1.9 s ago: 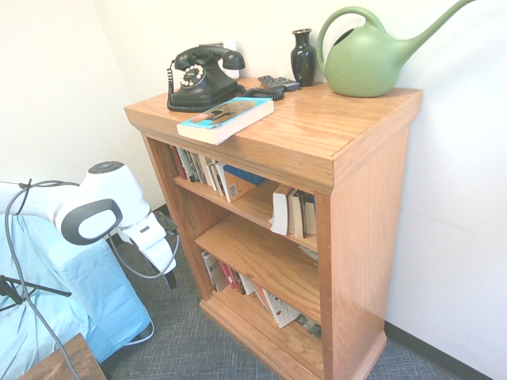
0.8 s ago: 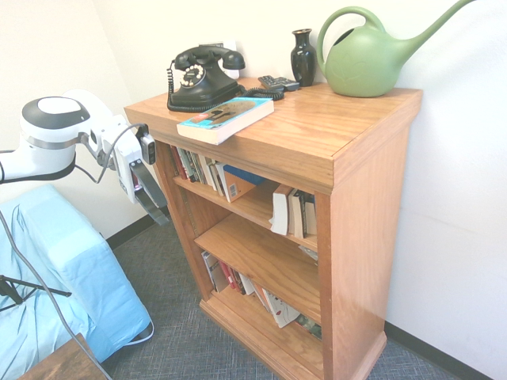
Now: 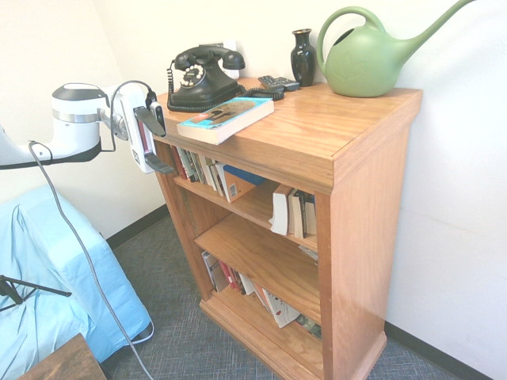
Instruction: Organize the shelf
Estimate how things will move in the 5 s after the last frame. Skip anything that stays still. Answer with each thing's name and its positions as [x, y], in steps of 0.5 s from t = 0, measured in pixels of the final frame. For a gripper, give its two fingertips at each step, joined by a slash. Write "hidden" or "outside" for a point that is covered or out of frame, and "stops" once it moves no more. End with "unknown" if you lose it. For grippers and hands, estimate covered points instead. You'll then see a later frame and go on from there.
blue paperback book with gold helmet cover: [226, 118] [226, 118] [226, 118] [226, 118] [226, 118] [227, 117] [228, 116] [227, 113] [220, 115] [185, 135] [149, 154]
gripper: [159, 136]/[167, 170] [180, 126]/[186, 160] [191, 125]/[197, 159] [196, 121]/[201, 155] [199, 107]/[205, 142] [203, 106]/[208, 141] [205, 112]/[209, 135] [208, 119]/[209, 129] [202, 116]/[203, 122] [157, 130]/[159, 135] [120, 183]/[121, 186]

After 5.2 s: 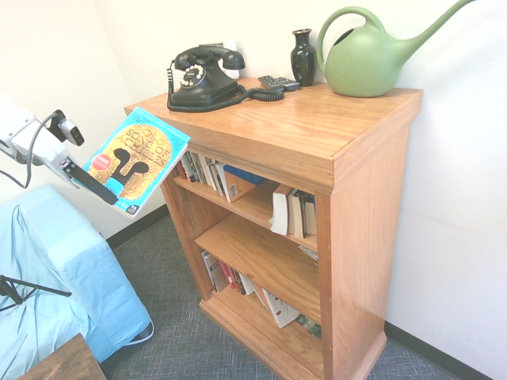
blue paperback book with gold helmet cover: [135, 162] [147, 180] [164, 192] [175, 199] [186, 207] [200, 210] [212, 211] [221, 207] [221, 198] [224, 195] [230, 197]
gripper: [113, 198]/[114, 200] [133, 219]/[133, 219] [154, 230]/[153, 230] [164, 235]/[163, 235] [177, 243]/[175, 242] [192, 244]/[190, 243] [203, 243]/[201, 242] [213, 241]/[210, 240] [208, 223]/[205, 221] [211, 224]/[208, 223] [214, 223]/[211, 221]

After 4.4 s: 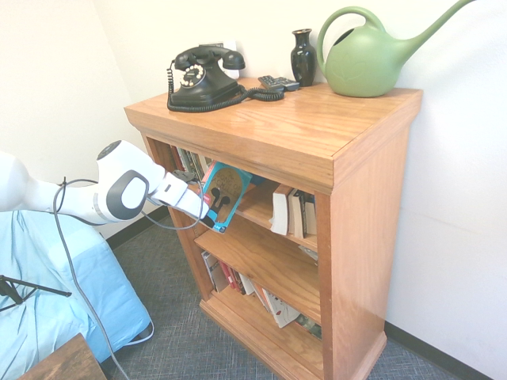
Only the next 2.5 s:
blue paperback book with gold helmet cover: [223, 195] [229, 197] [231, 194] [232, 190] [234, 187] [237, 186]
gripper: [210, 223]/[207, 222] [215, 224]/[212, 223] [216, 219]/[213, 218] [217, 213]/[214, 212] [221, 210]/[218, 209] [223, 210]/[218, 209]

